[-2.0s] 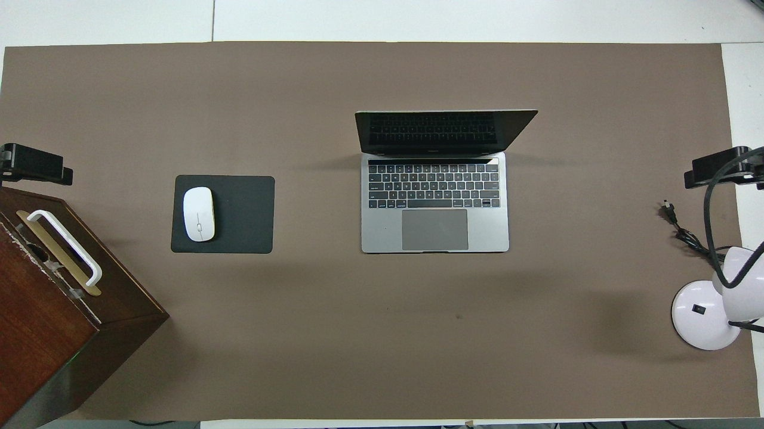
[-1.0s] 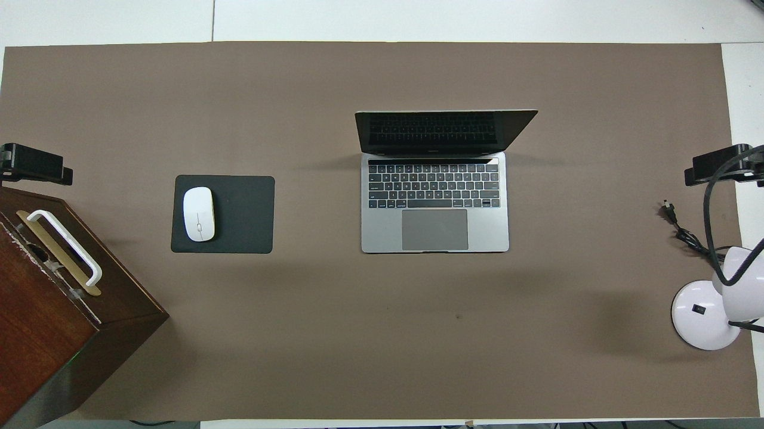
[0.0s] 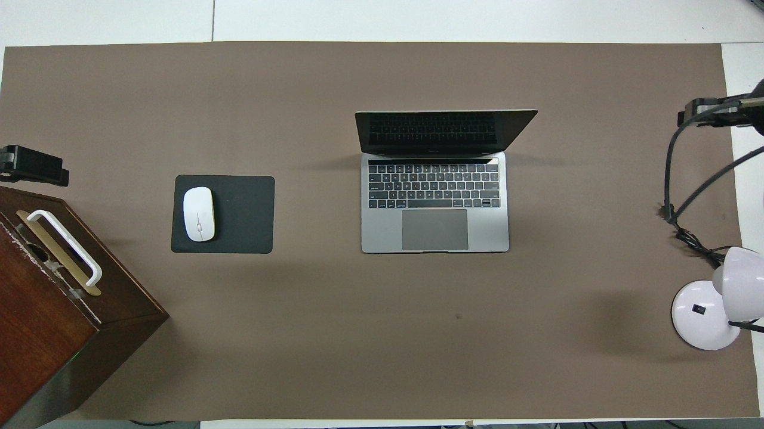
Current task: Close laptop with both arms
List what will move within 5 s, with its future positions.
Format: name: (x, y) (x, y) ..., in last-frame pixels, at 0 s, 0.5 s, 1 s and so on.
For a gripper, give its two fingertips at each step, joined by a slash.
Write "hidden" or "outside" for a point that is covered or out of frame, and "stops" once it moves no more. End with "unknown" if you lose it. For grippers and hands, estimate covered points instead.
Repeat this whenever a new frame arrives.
silver laptop: (438, 180) (438, 180) (438, 180) (438, 180) (438, 180) (438, 180) (438, 180) (438, 181) (438, 185) (438, 191) (438, 198)
robot's left gripper: (59, 177)/outside (43, 176)/(16, 177) (67, 160)/(67, 160) (174, 165)/(173, 165) (260, 195)/(260, 195) (330, 213)/(329, 213) (356, 217)/(355, 217) (369, 227)/(369, 227) (373, 233)/(373, 233) stops
robot's right gripper: (699, 118)/(681, 118) (628, 76)/(628, 76) (550, 45)/(550, 45) (461, 71)/(461, 71) (448, 78)/(447, 78) (450, 88)/(450, 88) (464, 100)/(464, 100) (465, 104)/(465, 104) (462, 115)/(461, 115) (460, 129)/(460, 129) (458, 146)/(458, 146)

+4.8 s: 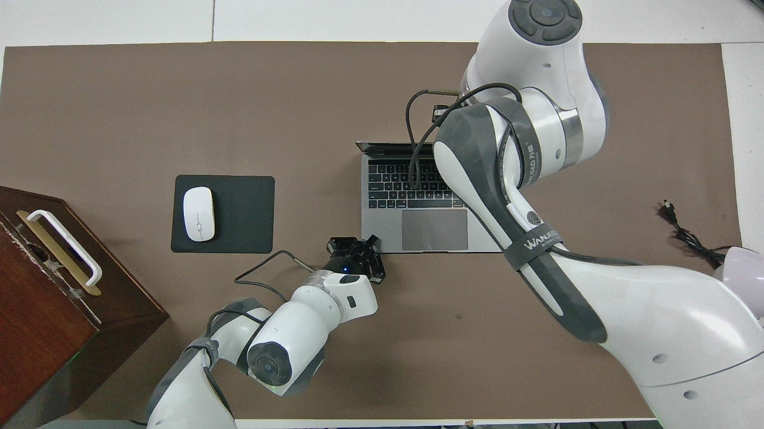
robot's left gripper: (374, 237)/(374, 236) (373, 238)/(373, 238) (371, 240)/(370, 239) (370, 240)/(370, 240) (370, 240)/(370, 240) (370, 240)/(370, 240) (370, 240)/(370, 240) (370, 240)/(370, 240) (370, 240)/(370, 240) (370, 240)/(370, 240) (355, 238)/(354, 238)
robot's right gripper: (460, 137)/(460, 136) (456, 170)/(456, 170) (459, 193)/(459, 193) (460, 200)/(459, 199) (461, 210)/(461, 210) (460, 214)/(460, 214) (459, 216)/(458, 216) (457, 216)/(457, 216) (457, 213)/(457, 213) (477, 136)/(473, 135) (620, 81)/(593, 84)

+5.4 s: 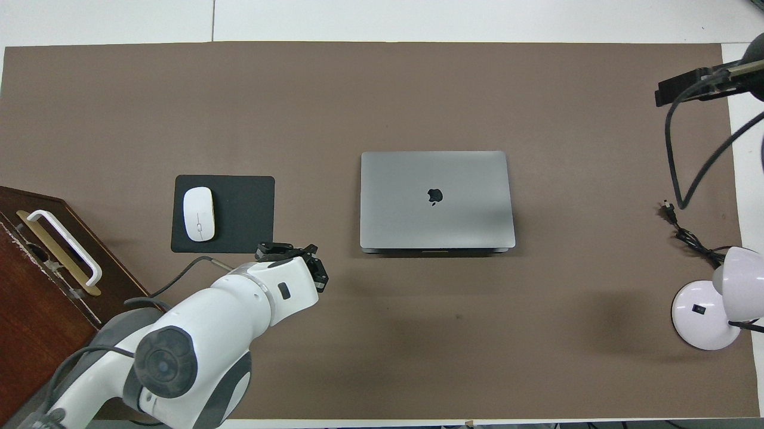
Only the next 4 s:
robot's left gripper: (313, 247)/(313, 247) (257, 252)/(256, 252) (200, 244)/(169, 234) (119, 223)/(60, 219) (65, 204)/(0, 204) (52, 184)/outside (63, 182)/outside stops
robot's right gripper: (728, 86)/(661, 97) outside/(695, 106) (749, 119)/(680, 118) (741, 119)/(674, 117) (737, 127)/(671, 125) (737, 145)/(672, 145) (748, 176)/(682, 178) stops

